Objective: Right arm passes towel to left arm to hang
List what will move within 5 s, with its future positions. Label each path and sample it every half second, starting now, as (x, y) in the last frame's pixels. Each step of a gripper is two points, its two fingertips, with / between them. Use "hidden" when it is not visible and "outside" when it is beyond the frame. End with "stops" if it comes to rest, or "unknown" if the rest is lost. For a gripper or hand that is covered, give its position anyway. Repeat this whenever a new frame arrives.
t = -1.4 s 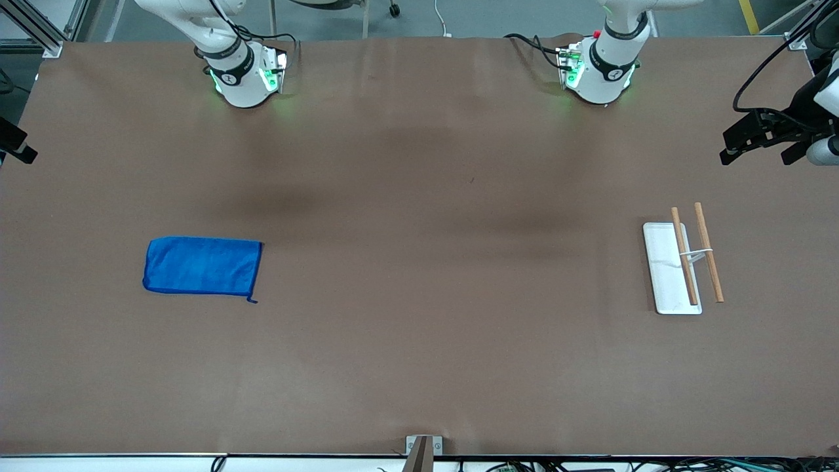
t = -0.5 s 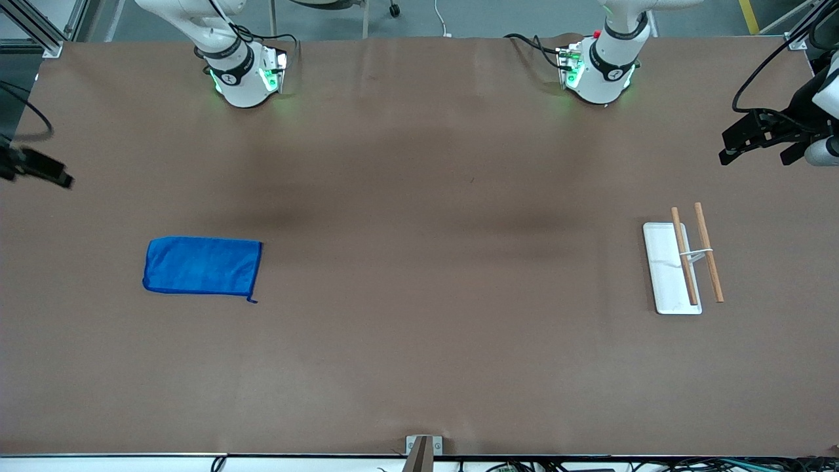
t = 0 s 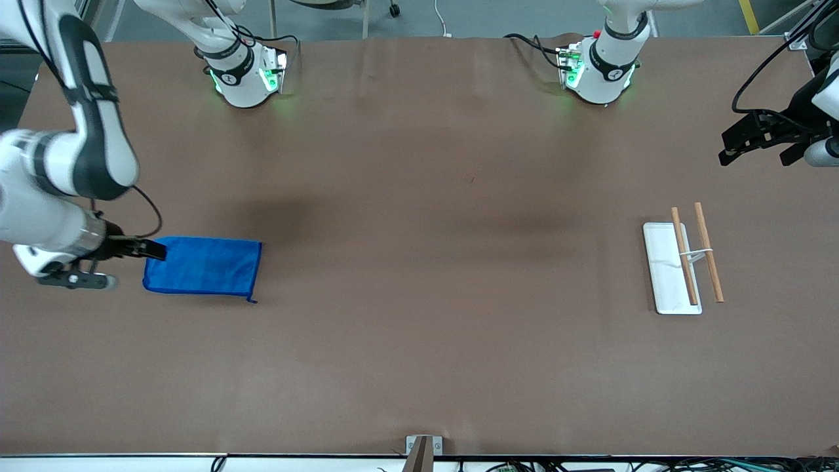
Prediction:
blue towel: (202, 266) (202, 266) (202, 266) (201, 266) (204, 265) (216, 261) (266, 253) (356, 234) (443, 200) (501, 172) (505, 165)
robot's left gripper: (724, 161)/(780, 161) (725, 161)/(781, 161) (725, 161)/(780, 161) (724, 163)/(779, 163) (723, 165)/(778, 165) (723, 165)/(778, 165) (722, 165)/(777, 165) (710, 171)/(764, 171) (690, 169)/(741, 173) (661, 127)/(694, 144) (620, 95)/(629, 118)
robot's right gripper: (121, 252)/(160, 255) (165, 263)/(199, 264) (177, 263)/(209, 263) (182, 265)/(201, 265) (190, 262)/(195, 262) (189, 257)/(194, 256) (249, 249)/(254, 248) (349, 228)/(353, 226) (437, 193)/(439, 191) (497, 160)/(499, 158) (507, 152)/(508, 150)

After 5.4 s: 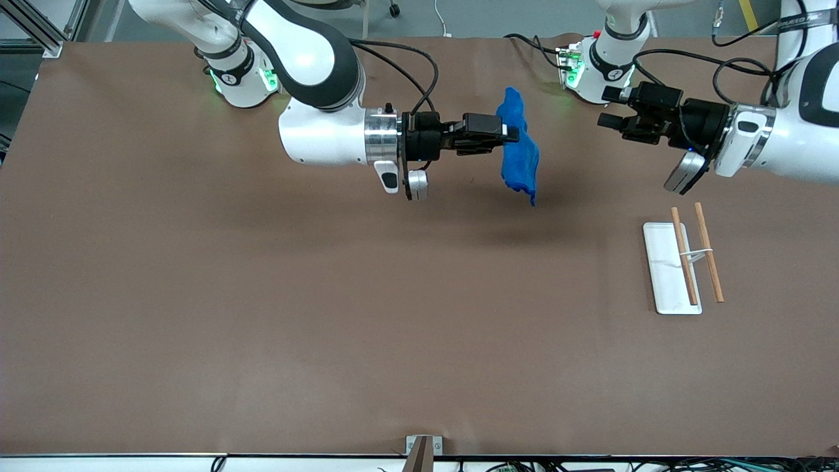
blue towel: (519, 148) (519, 148) (519, 149) (519, 149) (517, 149) (516, 153) (519, 174) (521, 195) (556, 214) (630, 226) (678, 235)
robot's left gripper: (604, 93)/(599, 117) (581, 126)/(570, 143) (541, 141)/(533, 156) (538, 143)/(527, 158) (529, 150)/(522, 163) (531, 160)/(525, 166) (535, 167)/(534, 167) (544, 169)/(544, 169) (592, 184)/(592, 184) (674, 197)/(674, 197) (757, 222)/(757, 222)
robot's right gripper: (520, 136)/(522, 133) (521, 136)/(523, 133) (521, 136)/(523, 134) (521, 137)/(523, 134) (521, 137)/(523, 134) (521, 137)/(523, 134) (521, 137)/(523, 134) (505, 158)/(512, 148) (421, 228)/(439, 212) (337, 273)/(363, 260) (243, 295)/(275, 284)

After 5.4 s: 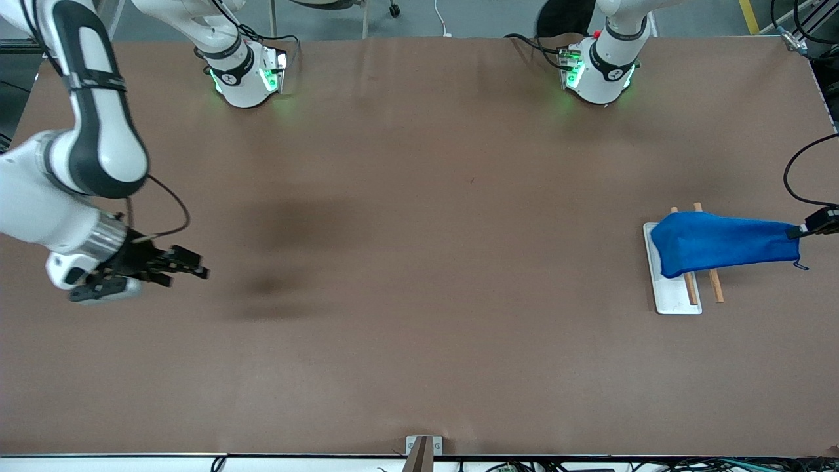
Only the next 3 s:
blue towel: (717, 243) (696, 243) (682, 244) stops
robot's left gripper: (789, 235)/(789, 236) (797, 232)/(802, 233) (787, 233)/(818, 237) (747, 208)/(795, 211) (747, 173)/(802, 175) (761, 161)/(819, 163) (744, 161)/(801, 163)
robot's right gripper: (169, 282)/(203, 275) (94, 247)/(135, 243) (58, 204)/(103, 205) outside/(52, 183) outside/(32, 172) stops

